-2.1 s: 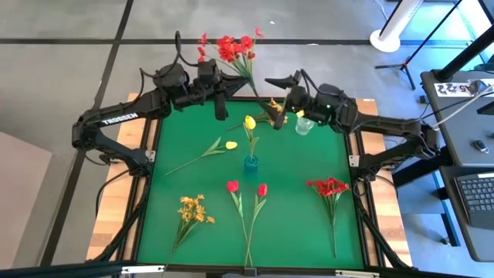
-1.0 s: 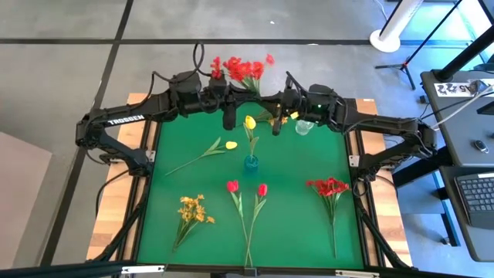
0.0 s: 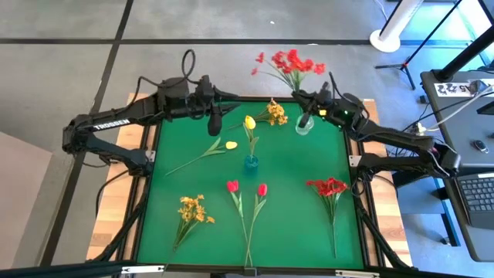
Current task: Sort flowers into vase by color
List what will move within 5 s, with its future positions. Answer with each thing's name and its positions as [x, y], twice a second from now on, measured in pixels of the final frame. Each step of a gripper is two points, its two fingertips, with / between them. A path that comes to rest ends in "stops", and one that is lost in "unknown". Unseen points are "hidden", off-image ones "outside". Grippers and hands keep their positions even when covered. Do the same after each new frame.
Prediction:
red flower bunch: [291, 71] [302, 75] [306, 79] [299, 82] [296, 82] [292, 81] [291, 81] [290, 80] [291, 80] [297, 78] [302, 85]
robot's left gripper: [236, 97]/[238, 104] [222, 99]/[224, 103] [223, 105]/[225, 109] [225, 109]/[226, 113] stops
robot's right gripper: [293, 93]/[293, 92] [307, 96]/[307, 96] [303, 97]/[304, 97] [300, 101]/[301, 100] [302, 105]/[309, 101] [307, 107]/[316, 100] [304, 105]/[312, 98] [297, 87]/[305, 80] [295, 88]/[302, 82] [301, 84]/[302, 83] [310, 90]/[310, 90]

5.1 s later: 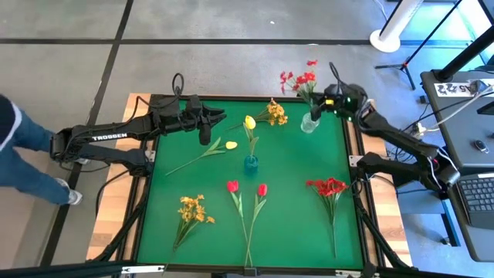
red flower bunch: [303, 87] [306, 90] [303, 91] [293, 95] [288, 96] stops
robot's right gripper: [310, 93]/[310, 93] [314, 98]/[314, 98] [309, 100]/[309, 100] [303, 101]/[303, 101] [298, 104]/[298, 104] [297, 108]/[299, 106] [302, 118]/[309, 110] [305, 146]/[306, 139] [323, 176]/[327, 171] [335, 201]/[343, 196] [327, 208]/[336, 203]

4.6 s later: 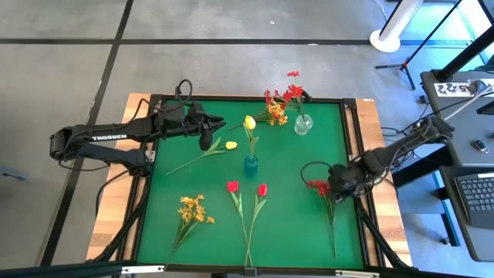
red flower bunch: [289, 97] [289, 97] [290, 96] [290, 96] [289, 97] [289, 97] [289, 96] [289, 96] [289, 96] [296, 93] [300, 90]
red flower bunch: [330, 199] [329, 200] [328, 200] [324, 176] [324, 142] [330, 125] [306, 124] [324, 108] [325, 103] [317, 105] [320, 104]
robot's right gripper: [335, 202]/[344, 197] [327, 208]/[337, 203] [324, 209]/[330, 205] [320, 195]/[321, 195] [319, 140]/[319, 140] [333, 113]/[333, 113] [290, 126]/[290, 126] [313, 103]/[313, 103] [318, 101]/[318, 101] [310, 103]/[310, 103] [312, 105]/[319, 99]

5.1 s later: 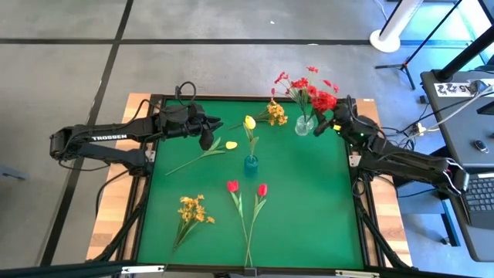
red flower bunch: [321, 104] [329, 108] stops
robot's left gripper: [220, 120]/[222, 124] [220, 119]/[222, 123] [219, 120]/[222, 124] [216, 126]/[219, 129] [214, 145]/[217, 148] [221, 170]/[222, 173] [240, 207]/[241, 211] [250, 218]/[252, 222] [250, 216]/[253, 220] [255, 212]/[258, 215] [255, 211]/[256, 213]
robot's right gripper: [313, 106]/[323, 99] [315, 119]/[327, 108] [317, 123]/[328, 112] [326, 135]/[337, 128] [328, 154]/[333, 146] [329, 160]/[334, 152] [324, 149]/[327, 140] [324, 147]/[327, 137] stops

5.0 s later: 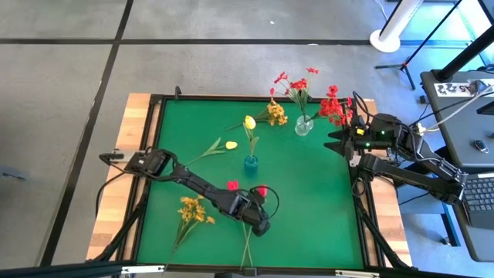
red tulip: [255, 214] [272, 205] [303, 186] [313, 139] [314, 125] [313, 124] [310, 125] [306, 126] [303, 127] [308, 125] [306, 124]
robot's left gripper: [255, 211]/[256, 213] [272, 205]/[272, 205] [296, 189]/[296, 189] [308, 140]/[308, 140] [309, 129]/[309, 129] [307, 128]/[307, 128] [305, 126]/[305, 126] [303, 126]/[303, 126] [301, 126]/[301, 126] [301, 132]/[301, 132] [299, 131]/[299, 131]
robot's right gripper: [323, 145]/[328, 136] [323, 145]/[325, 134] [343, 142]/[334, 122] [317, 147]/[309, 126] [302, 145]/[295, 126] [296, 137]/[294, 131] [295, 136]/[294, 135] [296, 141]/[295, 137] stops

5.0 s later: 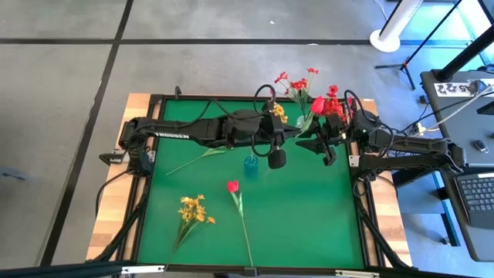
red tulip: [306, 124] [308, 126] [303, 122] [307, 111] [310, 99] [311, 95] [308, 101] [304, 106] stops
robot's left gripper: [299, 131]/[299, 131] [299, 132]/[299, 132] [288, 128]/[288, 129] [252, 119]/[255, 125] [231, 126]/[233, 130] [224, 135]/[226, 139] [224, 136]/[225, 139] [223, 136]/[225, 139] [220, 133]/[222, 137] [209, 151]/[211, 154] [197, 154]/[202, 161]
robot's right gripper: [296, 142]/[294, 135] [295, 137]/[295, 136] [295, 135]/[295, 135] [308, 115]/[308, 115] [309, 105]/[309, 105] [313, 98]/[313, 98] [305, 103]/[305, 103] [308, 106]/[313, 103] [308, 112]/[316, 103] [312, 133]/[311, 120] [306, 136]/[305, 123]

